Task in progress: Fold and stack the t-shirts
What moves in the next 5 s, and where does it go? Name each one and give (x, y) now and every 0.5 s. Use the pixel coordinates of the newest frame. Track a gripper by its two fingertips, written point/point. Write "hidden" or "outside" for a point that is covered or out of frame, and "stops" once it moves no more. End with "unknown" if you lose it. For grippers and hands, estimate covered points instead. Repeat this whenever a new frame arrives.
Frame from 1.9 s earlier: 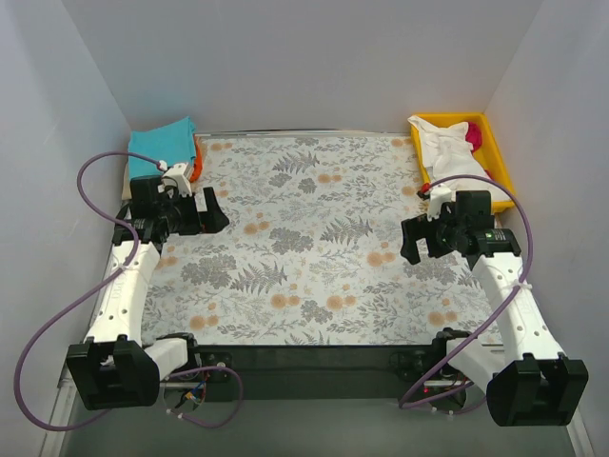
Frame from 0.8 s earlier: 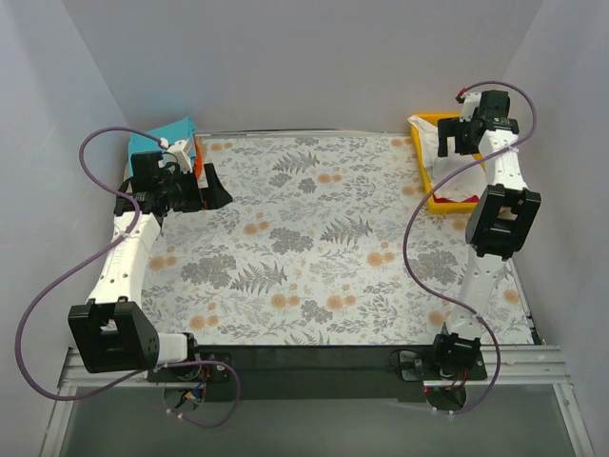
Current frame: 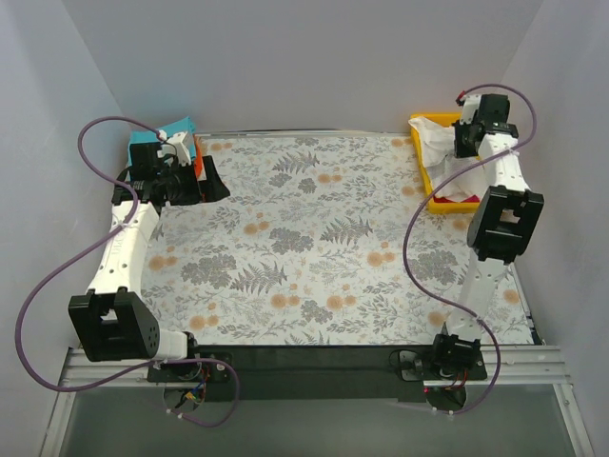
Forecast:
white t-shirt with black print: (457, 160) (481, 133) (435, 165) (360, 182) (335, 162) (347, 182) (339, 240) (337, 252) (337, 252) (315, 225) (311, 229)
robot's left gripper: (200, 196)/(230, 192) (200, 194)/(230, 190) (202, 184)/(231, 178) (218, 192)/(242, 193) (267, 222)/(282, 226) (277, 193)/(290, 210) (247, 181)/(264, 202) (263, 220)/(280, 233) (284, 244)/(303, 249) (274, 215)/(277, 215) (241, 194)/(247, 201)
robot's right gripper: (458, 152)/(460, 152) (509, 60)/(513, 59) (516, 6)/(521, 3) (371, 60)/(373, 58) (360, 61)/(362, 58) (355, 63)/(357, 60) (345, 168)/(366, 141) (337, 170)/(352, 152) (322, 209)/(333, 197) (333, 176)/(334, 175) (356, 157)/(357, 154)

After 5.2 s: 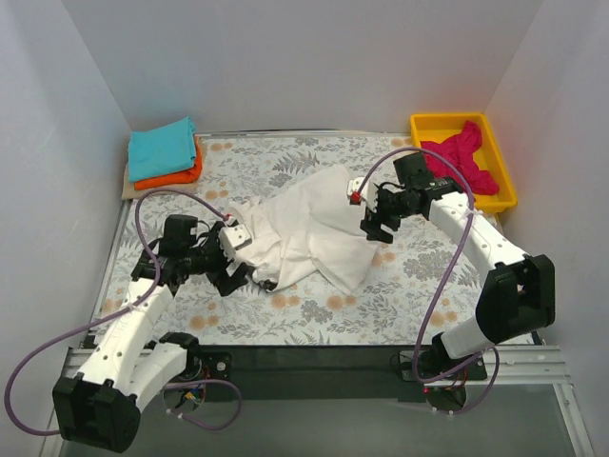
white t-shirt with black print: (309, 231) (309, 231) (304, 229) (304, 232) (300, 253) (303, 258) stops
robot's left gripper: (233, 252)/(248, 279) (245, 232)/(262, 244) (260, 233)/(276, 241) (241, 227)/(243, 229) (190, 293)/(191, 295) (187, 234)/(200, 244) (216, 247)/(220, 251) (207, 271)/(209, 280) (213, 208)/(230, 219) (210, 209)/(230, 212) (218, 199)/(238, 200)
robot's right gripper: (366, 236)/(370, 212) (349, 256)/(352, 243) (351, 282)/(354, 275) (373, 280)/(373, 278) (409, 319)/(407, 304) (378, 249)/(383, 231) (362, 232)/(370, 221) (363, 229)/(372, 219) (368, 190)/(383, 176) (366, 193)/(380, 184) (364, 188)/(366, 187)

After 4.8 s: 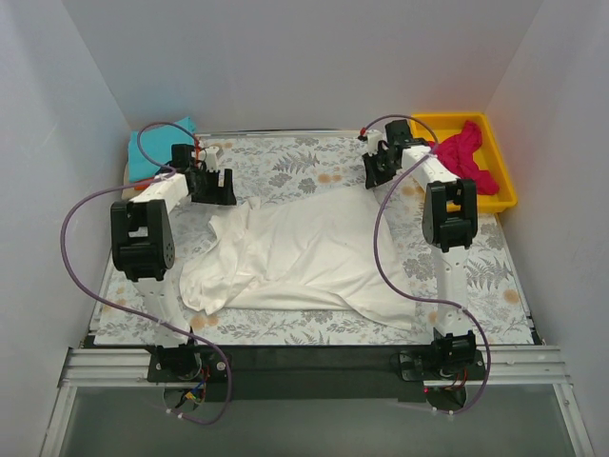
white t-shirt with black print: (303, 258) (305, 259) (310, 258) (310, 258) (310, 256) (313, 248) (312, 246) (310, 247) (309, 248) (316, 255) (318, 259)
robot's left gripper: (216, 201)/(236, 202) (228, 201)/(246, 203) (221, 208)/(226, 209) (238, 192)/(251, 196) (247, 186)/(249, 187) (276, 159)/(278, 160) (282, 206)/(288, 213) (238, 159)/(250, 163) (248, 187)/(250, 187) (243, 228)/(248, 238) (241, 229)/(247, 241)
robot's right gripper: (365, 188)/(368, 186) (380, 192)/(381, 191) (399, 199)/(401, 198) (399, 199)/(400, 199) (399, 193)/(400, 193) (400, 183)/(401, 182) (401, 183)/(403, 182) (401, 183)/(403, 183) (401, 184)/(403, 183) (401, 190)/(403, 189) (401, 193)/(403, 192)

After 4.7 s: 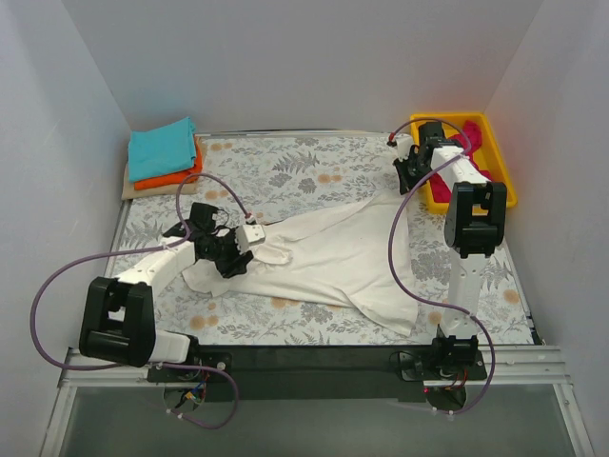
robot's left gripper: (241, 257)/(246, 270) (244, 223)/(252, 234) (255, 231)/(262, 242) (254, 240)/(256, 242) (239, 194)/(243, 197) (240, 227)/(246, 232) (246, 210)/(252, 219) (241, 228)/(246, 239) (238, 233)/(242, 242) (236, 238)/(239, 247) (237, 227)/(238, 230)

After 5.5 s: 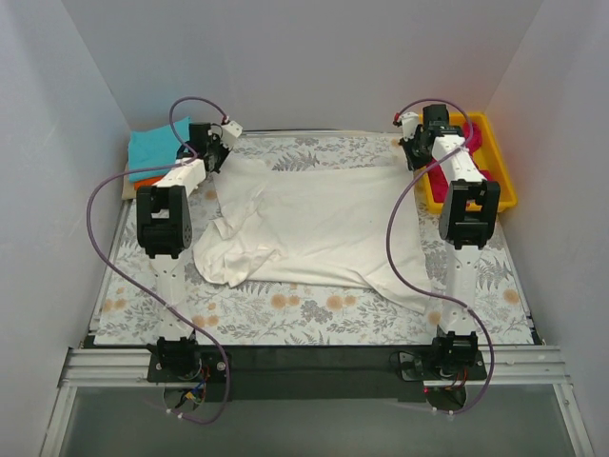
white t-shirt with black print: (316, 228) (315, 222) (314, 216) (313, 210) (312, 208) (312, 206) (311, 205) (311, 205) (311, 205) (313, 212) (315, 221)
robot's left gripper: (217, 159)/(219, 160) (220, 140)/(222, 141) (212, 133)/(232, 140) (222, 163)/(228, 164) (217, 168)/(221, 168) (218, 159)/(232, 162) (230, 194)/(241, 202) (239, 255)/(248, 264) (239, 259)/(243, 263) (235, 260)/(237, 262) (219, 287)/(220, 290)
robot's right gripper: (410, 168)/(411, 167) (404, 157)/(406, 156) (390, 165)/(406, 154) (378, 205)/(380, 204) (378, 218)/(380, 217) (374, 216)/(381, 211) (397, 246)/(401, 241) (411, 284)/(416, 278) (413, 277)/(415, 274) (418, 271)/(420, 269) (439, 279)/(440, 277)

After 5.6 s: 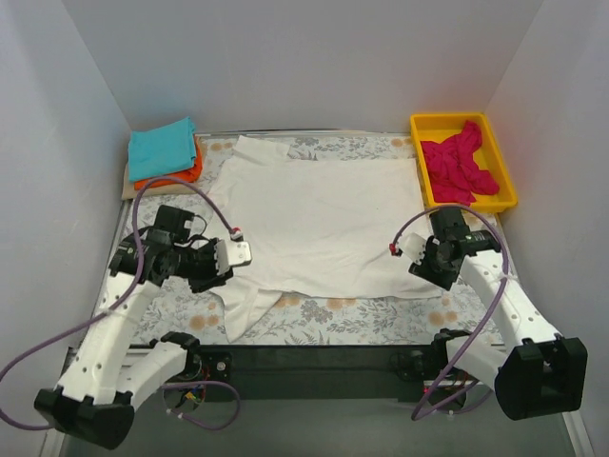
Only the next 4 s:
robot's left gripper: (225, 272)/(227, 283) (250, 274)/(254, 284) (263, 288)/(265, 299) (279, 313)/(278, 318) (280, 305)/(281, 314) (239, 307)/(240, 314) (234, 292)/(236, 298) (225, 267)/(230, 272) (220, 287)/(223, 291)
robot's right gripper: (438, 284)/(443, 271) (421, 271)/(425, 266) (419, 267)/(423, 262) (419, 267)/(424, 262) (420, 267)/(424, 262) (425, 281)/(429, 276) (425, 262)/(433, 250) (412, 257)/(418, 251) (413, 270)/(419, 263)

